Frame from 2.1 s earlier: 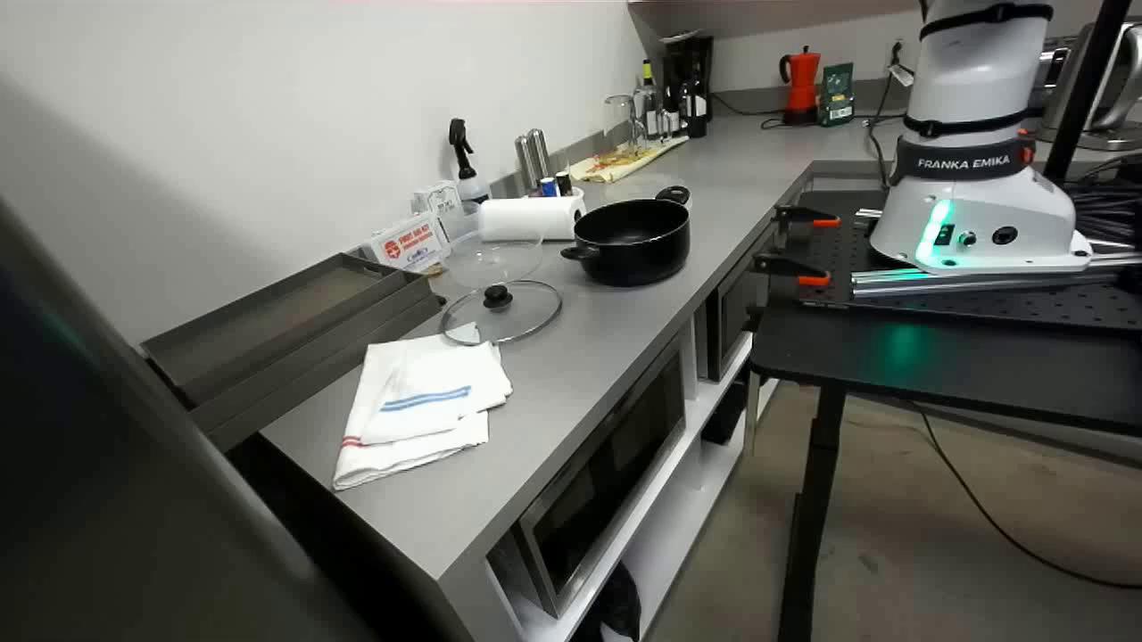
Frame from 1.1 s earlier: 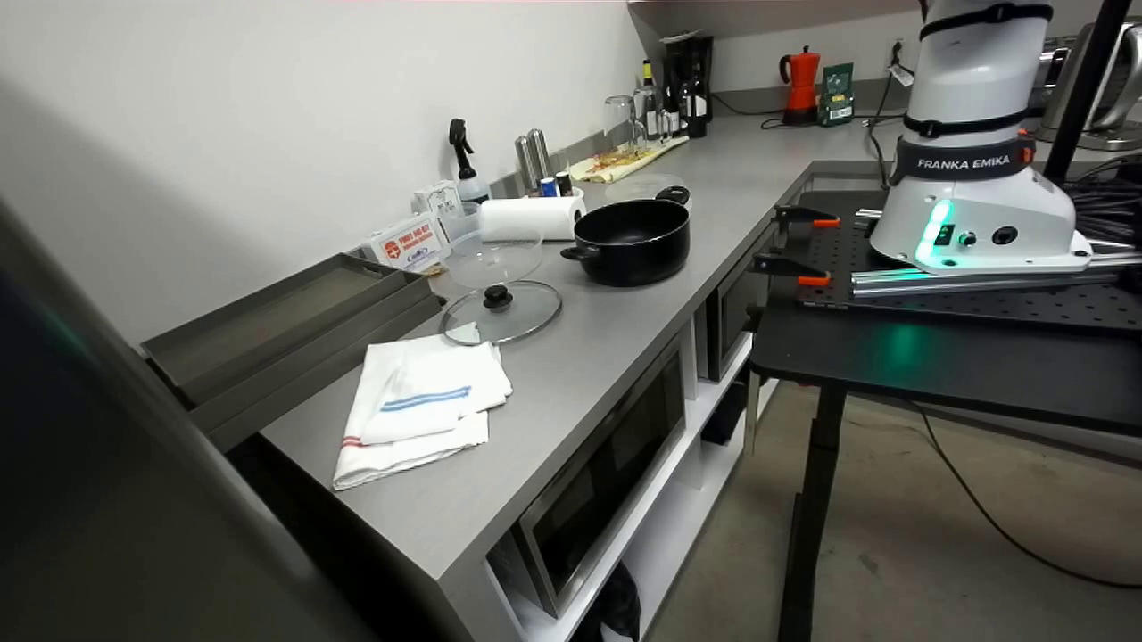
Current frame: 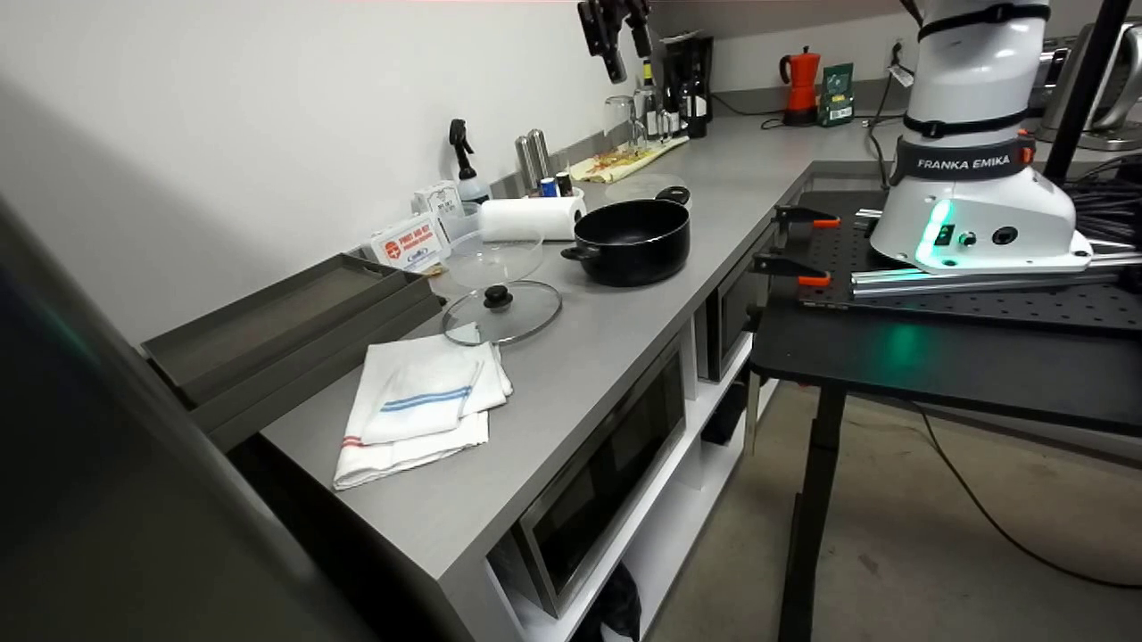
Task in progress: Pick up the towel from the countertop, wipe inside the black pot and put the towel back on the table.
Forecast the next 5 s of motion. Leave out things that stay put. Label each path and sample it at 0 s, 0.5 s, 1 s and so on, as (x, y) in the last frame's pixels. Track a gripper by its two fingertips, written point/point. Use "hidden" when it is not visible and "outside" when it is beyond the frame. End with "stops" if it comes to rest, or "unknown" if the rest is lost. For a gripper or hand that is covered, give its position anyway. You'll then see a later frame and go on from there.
gripper: (643, 56)/(618, 82) (609, 106)/(596, 144) (576, 154)/(576, 195) (531, 195)/(539, 230) (513, 209)/(523, 239) (510, 224)/(521, 253) (482, 275)/(499, 302) (461, 311)/(479, 336) (458, 345)/(475, 369) (458, 357)/(471, 381) (449, 363)/(459, 386)

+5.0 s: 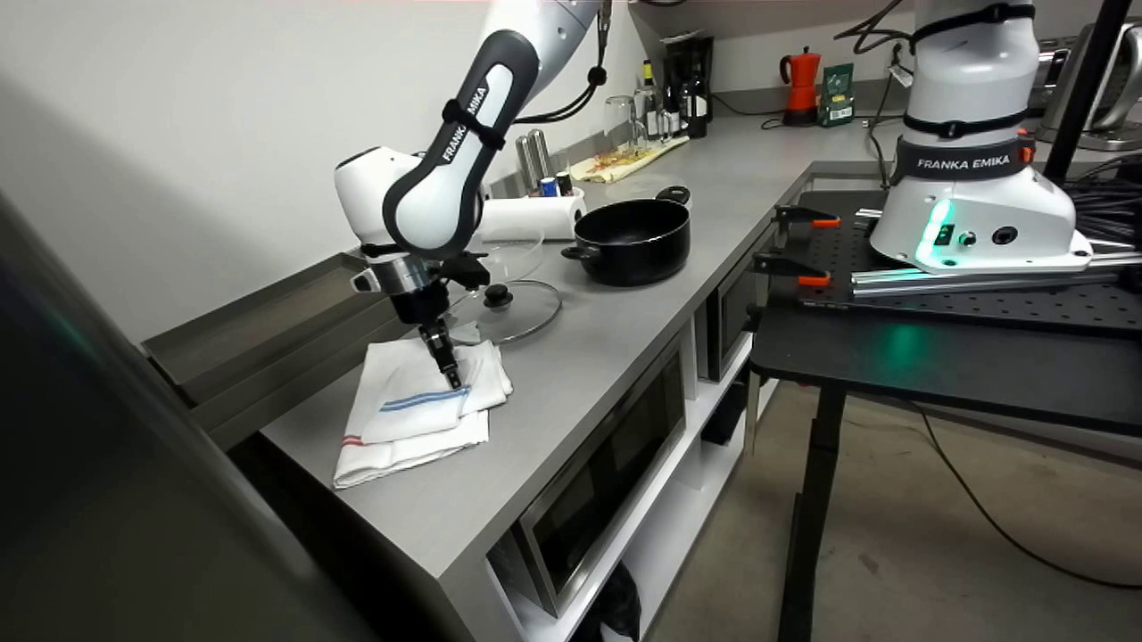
white towel with blue stripes: (421, 396) (421, 394) (421, 392) (421, 393) (421, 399) (418, 399) (414, 398) (389, 393) (368, 336) (396, 272) (451, 213)
gripper: (449, 363)/(459, 386) (438, 362)/(447, 386) (446, 364)/(455, 387) (451, 362)/(459, 385) (450, 369)/(459, 393) (449, 382)/(453, 394) (446, 386)/(447, 389) (418, 370)/(419, 373) (396, 316)/(396, 319) (425, 258)/(424, 261) (480, 203)/(480, 205)

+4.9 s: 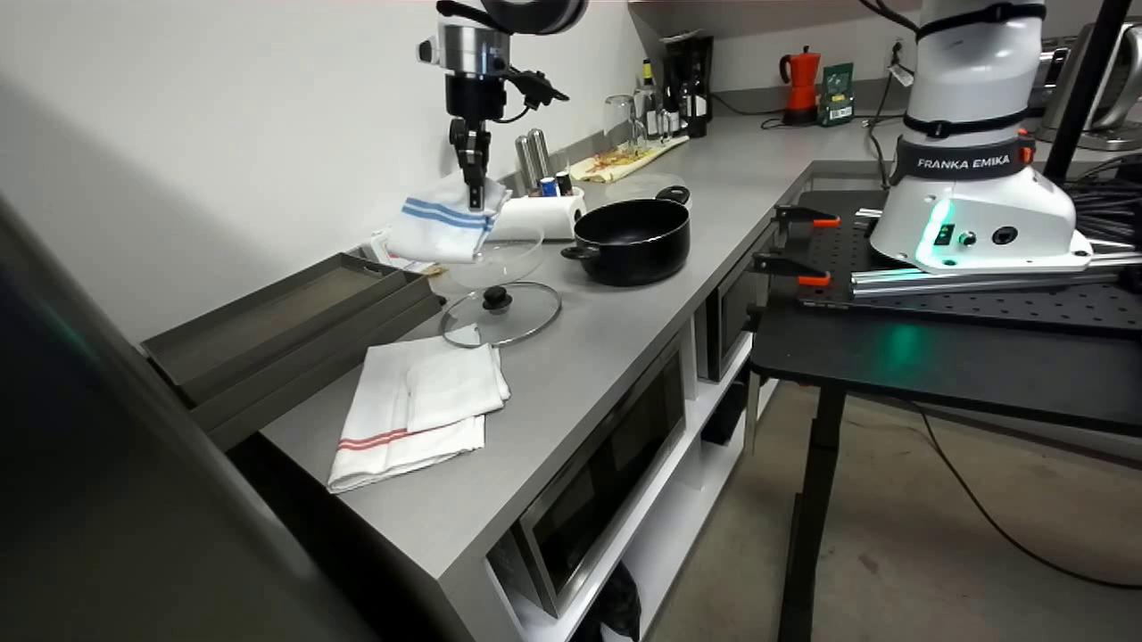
white towel with blue stripes: (444, 218) (496, 185) (534, 172) (568, 164) (602, 156) (614, 164) (624, 183) (633, 201) (637, 214) (640, 230) (639, 248)
gripper: (473, 209)/(472, 212) (525, 173)/(524, 175) (577, 161)/(575, 162) (622, 152)/(619, 152) (630, 151)/(626, 152) (632, 155)/(628, 156) (644, 181)/(641, 182) (648, 194)/(645, 196) (649, 207)/(646, 208) (651, 228)/(648, 230) (653, 253)/(650, 255)

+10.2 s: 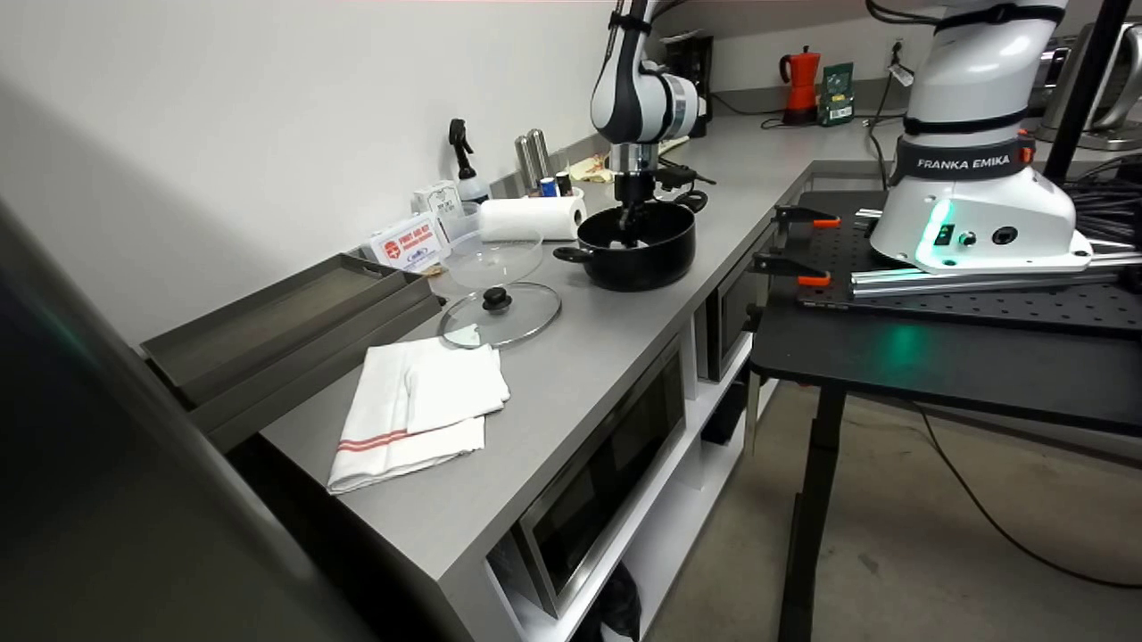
gripper: (633, 264)/(632, 265) (635, 279)/(633, 280) (625, 274)/(623, 276) (623, 262)/(620, 263) (629, 255)/(626, 257) (630, 259)/(627, 261) (633, 271)/(631, 273) (641, 262)/(639, 264) (655, 243)/(652, 245) (662, 258)/(660, 260) (675, 255)/(672, 257)

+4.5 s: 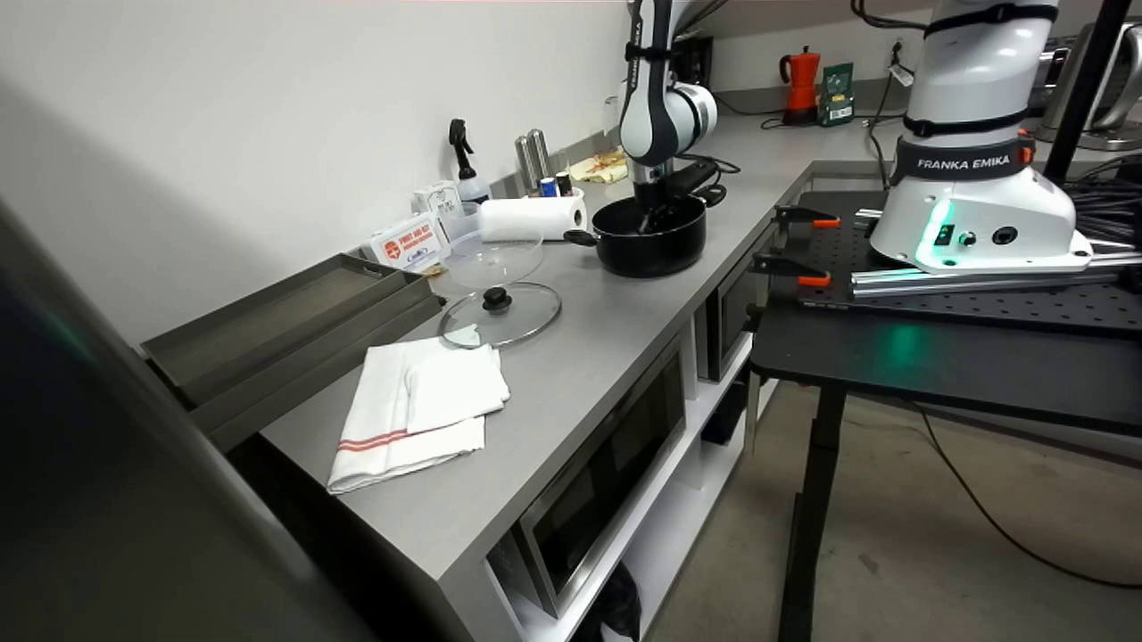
gripper: (663, 259)/(660, 261) (676, 254)/(674, 256) (692, 241)/(689, 243) (687, 246)/(684, 248) (680, 252)/(677, 254) (675, 260)/(672, 262) (665, 263)/(662, 265) (654, 261)/(652, 263) (649, 259)/(646, 261) (646, 258)/(644, 260) (653, 246)/(650, 248)

